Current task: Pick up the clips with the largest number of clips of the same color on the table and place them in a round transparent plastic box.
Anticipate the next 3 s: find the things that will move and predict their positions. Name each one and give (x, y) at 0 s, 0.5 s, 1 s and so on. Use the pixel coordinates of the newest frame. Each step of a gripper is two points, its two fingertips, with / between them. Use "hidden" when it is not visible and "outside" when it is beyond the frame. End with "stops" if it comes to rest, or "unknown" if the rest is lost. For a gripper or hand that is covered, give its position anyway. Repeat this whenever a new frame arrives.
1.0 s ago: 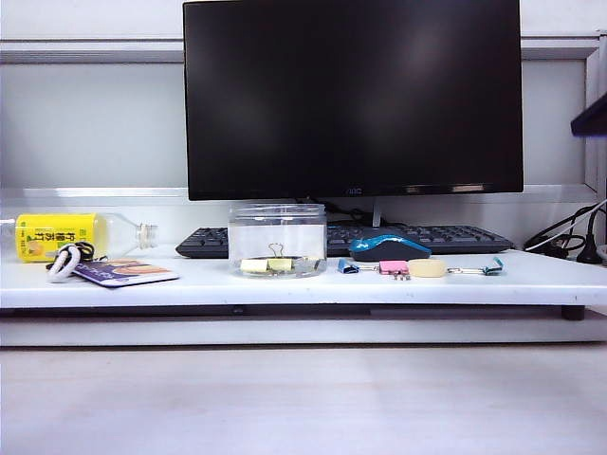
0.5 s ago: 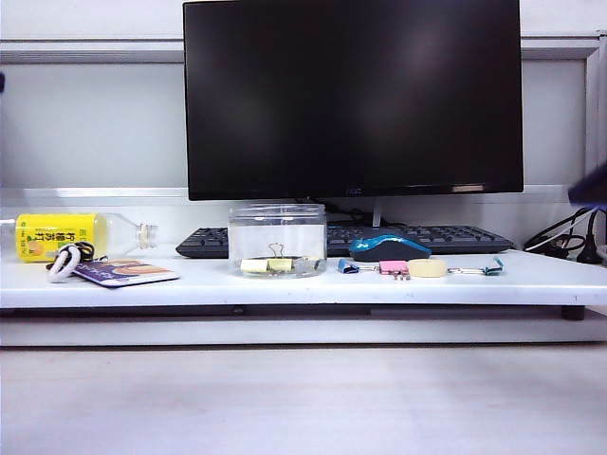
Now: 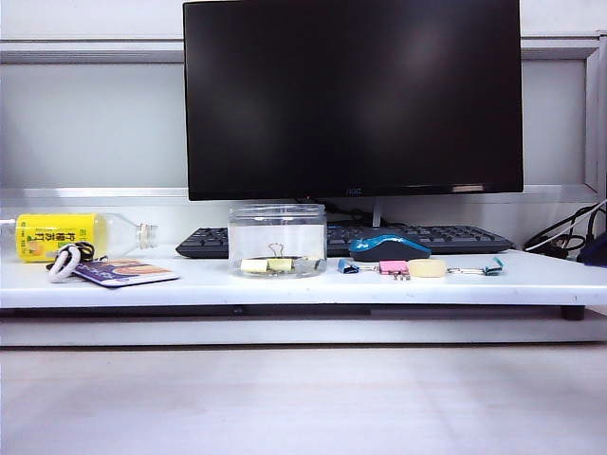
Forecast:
robot's right gripper: (592, 258)/(592, 258) (604, 290)/(604, 290) outside outside outside outside outside

